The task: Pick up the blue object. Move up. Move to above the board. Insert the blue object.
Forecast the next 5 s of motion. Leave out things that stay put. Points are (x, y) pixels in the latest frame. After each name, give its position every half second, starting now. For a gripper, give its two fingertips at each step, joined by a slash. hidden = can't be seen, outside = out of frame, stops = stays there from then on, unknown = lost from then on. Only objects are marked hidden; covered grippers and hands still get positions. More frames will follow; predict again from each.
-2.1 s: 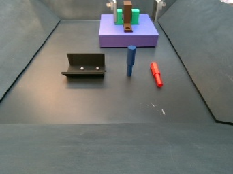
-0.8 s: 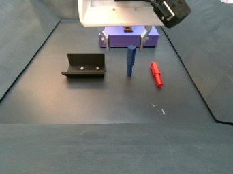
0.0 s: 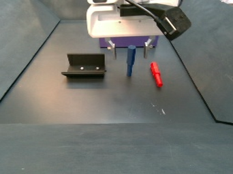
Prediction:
blue peg: (131, 60) (131, 60) (131, 60) (132, 61) (133, 60) (132, 60) (132, 52) (136, 21) hidden hidden hidden
gripper: (115, 58)/(143, 57) (117, 60)/(145, 60) (116, 60)/(144, 59) (124, 59)/(137, 58) (125, 58)/(138, 58) (125, 59)/(138, 58) (124, 56)/(136, 55) (125, 21)/(140, 21) outside outside outside

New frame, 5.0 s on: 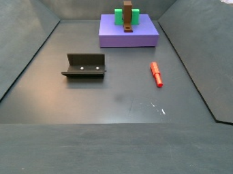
gripper: outside outside outside outside outside outside outside outside (120, 4)/(128, 4) stops

